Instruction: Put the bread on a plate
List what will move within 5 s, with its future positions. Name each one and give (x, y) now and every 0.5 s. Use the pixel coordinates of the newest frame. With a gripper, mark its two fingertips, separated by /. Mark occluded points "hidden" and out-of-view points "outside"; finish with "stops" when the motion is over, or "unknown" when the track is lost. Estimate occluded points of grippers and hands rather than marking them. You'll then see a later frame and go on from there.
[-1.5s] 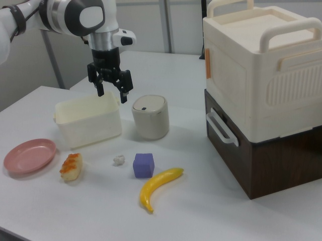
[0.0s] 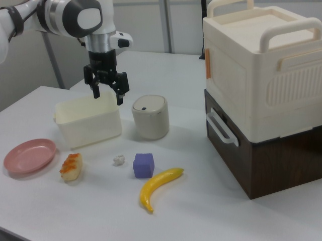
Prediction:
bread with orange topping: (71, 167) (71, 167) (71, 167) (71, 167) (71, 167) (66, 164) (49, 152) (34, 141) (36, 152) stops
gripper: (121, 104)/(99, 98) (107, 112)/(85, 106) (91, 127)/(70, 123) (90, 156)/(68, 156) (83, 167)/(62, 166) (79, 170)/(70, 170) (57, 160)/(54, 160) (40, 144)/(33, 143) (44, 147)/(27, 145) (47, 133)/(31, 132) (88, 112)/(69, 109)

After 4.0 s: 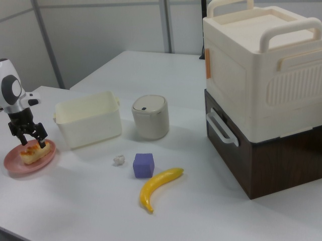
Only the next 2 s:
gripper: (44, 147)/(27, 144) (49, 132)/(32, 131) (91, 111)/(72, 109) (113, 109)/(94, 106) (111, 110)/(92, 105)

